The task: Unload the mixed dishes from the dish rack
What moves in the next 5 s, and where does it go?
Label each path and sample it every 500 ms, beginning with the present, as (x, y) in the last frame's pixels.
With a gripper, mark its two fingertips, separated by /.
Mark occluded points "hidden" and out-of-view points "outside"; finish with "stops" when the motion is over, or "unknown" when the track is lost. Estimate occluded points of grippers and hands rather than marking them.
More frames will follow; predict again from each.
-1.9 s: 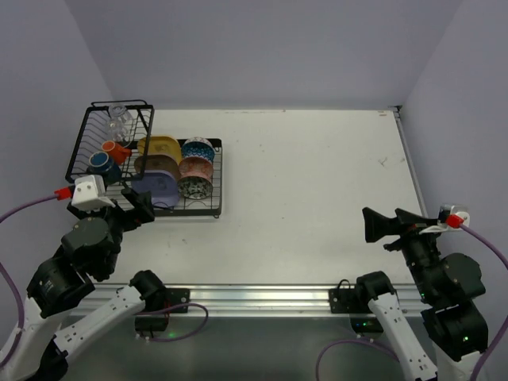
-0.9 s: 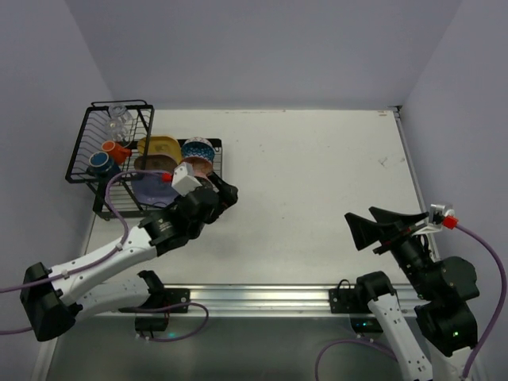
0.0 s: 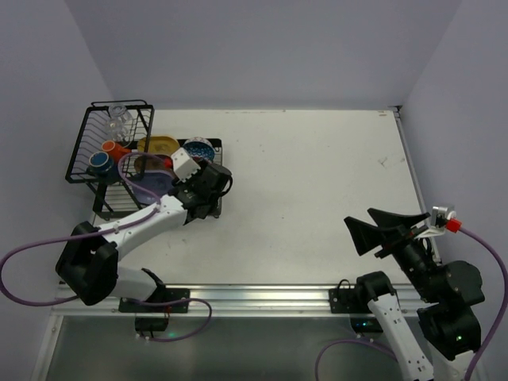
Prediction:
pink bowl with black floral inside: hidden hidden hidden hidden hidden hidden hidden hidden (228, 168) (267, 214) (273, 246)
robot's left gripper: (194, 186)/(209, 174) (195, 179)/(204, 171) (201, 175)/(203, 172) (203, 176)/(204, 174) (203, 175)/(203, 174) (203, 175)/(204, 174) (205, 171)/(206, 170) (205, 165)/(205, 164) (239, 165)/(240, 164) (280, 236)/(281, 237) (269, 271)/(269, 273)
robot's right gripper: (348, 215)/(369, 207) (346, 216)/(368, 207) (346, 214)/(368, 205) (348, 215)/(370, 205) (347, 216)/(369, 205) (348, 216)/(370, 205) (348, 216)/(370, 205) (347, 216)/(370, 205) (330, 195)/(354, 192) (315, 188)/(342, 185) (288, 237)/(305, 227)

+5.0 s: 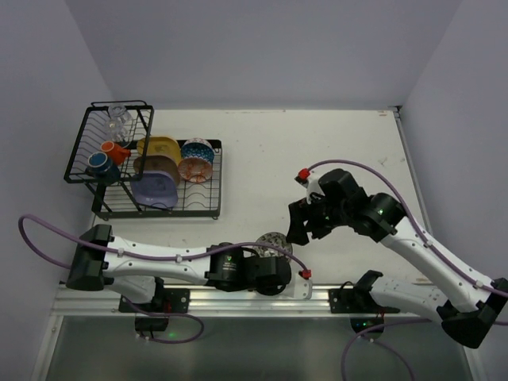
pink bowl with black floral inside: (274, 248) (279, 249) (283, 225) (282, 157) stops
robot's left gripper: (269, 272)/(269, 273) (274, 271)/(274, 273) (266, 224)/(270, 256) (225, 188)/(253, 206) (208, 183)/(240, 191) (196, 177)/(229, 178) (192, 165)/(218, 151) (192, 175)/(207, 154) (195, 170)/(205, 155) (201, 159)/(203, 156) (203, 157)/(203, 157)
robot's right gripper: (288, 239)/(305, 229) (291, 245)/(292, 244) (299, 224)/(300, 224) (298, 159)/(299, 159) (291, 160)/(292, 160) (288, 158)/(295, 160) (297, 139)/(323, 147) (301, 194)/(315, 189) (313, 216)/(326, 201) (314, 220)/(328, 204) (317, 224)/(331, 206)

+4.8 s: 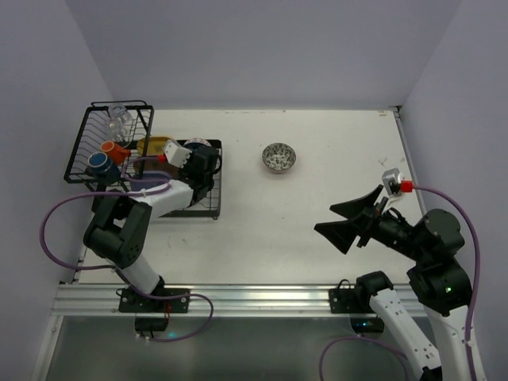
orange patterned bowl: hidden hidden hidden (210, 153) (219, 149) (266, 203) (279, 239) (277, 241) (275, 237) (281, 225) (289, 192)
robot's left gripper: (203, 157)/(203, 157) (203, 158)/(203, 158) (205, 158)/(205, 158) (213, 149)/(213, 149) (234, 148)/(234, 148) (280, 225)/(280, 225) (274, 267)/(274, 267) (274, 262)/(274, 262) (273, 259)/(273, 259) (269, 229)/(270, 260) (240, 211)/(258, 236)
robot's right gripper: (316, 223)/(330, 206) (317, 224)/(332, 206) (317, 224)/(332, 206) (317, 224)/(332, 205) (320, 205)/(340, 195) (299, 186)/(322, 184) (282, 219)/(300, 211) (294, 235)/(302, 230) (291, 235)/(295, 233) (291, 229)/(293, 228) (315, 188)/(316, 188)

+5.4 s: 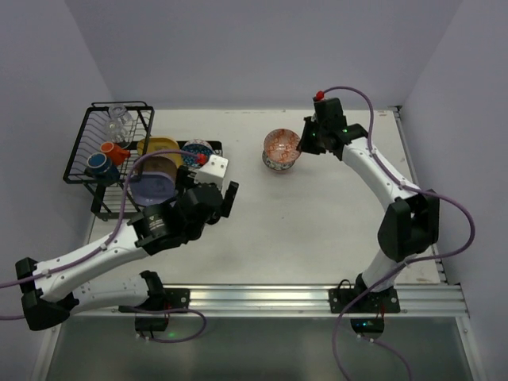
robot's left gripper: (195, 182)/(226, 192) (190, 183)/(222, 193) (191, 184)/(223, 194) (192, 185)/(223, 195) (194, 186)/(224, 197) (195, 186)/(225, 197) (195, 186)/(226, 197) (197, 187)/(227, 198) (200, 181)/(231, 182) (190, 160)/(212, 142) (193, 153)/(208, 131)
robot's right gripper: (299, 148)/(300, 149) (293, 152)/(295, 152) (292, 150)/(293, 151) (291, 150)/(292, 150) (291, 153)/(293, 153) (290, 154)/(294, 155) (290, 150)/(298, 151) (295, 153)/(296, 153) (292, 148)/(307, 150) (307, 170)/(328, 169) (309, 213)/(325, 204)

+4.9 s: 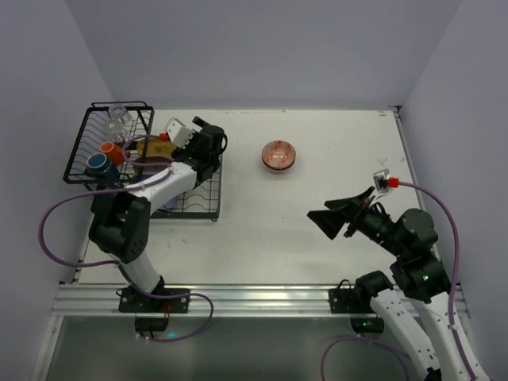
blue patterned bowl: hidden hidden hidden hidden hidden hidden (211, 145) (214, 137) (241, 152) (272, 182) (253, 236)
black wire dish rack: (145, 164) (145, 164) (145, 164) (145, 164) (145, 164) (148, 163) (153, 160) stops
robot's left gripper: (194, 151)/(208, 129) (192, 152)/(203, 134) (200, 142)/(202, 138) (203, 142)/(204, 139) (208, 140)/(209, 138) (213, 140)/(214, 138) (217, 140)/(219, 138) (225, 131)/(226, 129) (245, 123)/(247, 123) (288, 195)/(290, 197) (252, 263)/(252, 266)
robot's right gripper: (309, 211)/(325, 202) (307, 215)/(323, 207) (306, 214)/(322, 206) (306, 215)/(323, 207) (307, 216)/(324, 207) (307, 216)/(324, 207) (308, 218)/(325, 207) (308, 220)/(326, 209) (311, 215)/(330, 206) (329, 187)/(353, 186) (284, 207)/(304, 203)

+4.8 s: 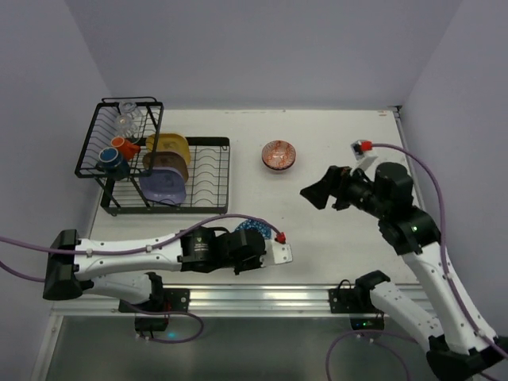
blue patterned bowl: (253, 234) (253, 241) (262, 230) (277, 209) (293, 182) (286, 148) (281, 148) (279, 150) stops
robot's left gripper: (255, 255)/(255, 258) (250, 266)/(250, 269) (253, 262)/(253, 265) (255, 242)/(253, 262) (218, 177)/(244, 198) (173, 184)/(206, 194) (176, 195)/(207, 206) (177, 196)/(207, 207) (179, 196)/(208, 206) (180, 195)/(209, 207) (167, 193)/(198, 197)
robot's right gripper: (301, 191)/(321, 188) (270, 237)/(288, 227) (268, 241)/(281, 234) (272, 234)/(273, 233) (309, 182)/(311, 182) (299, 151)/(300, 151) (296, 150)/(297, 151) (292, 151)/(295, 152) (292, 148)/(299, 149) (297, 149)/(300, 149) (297, 144)/(303, 146)

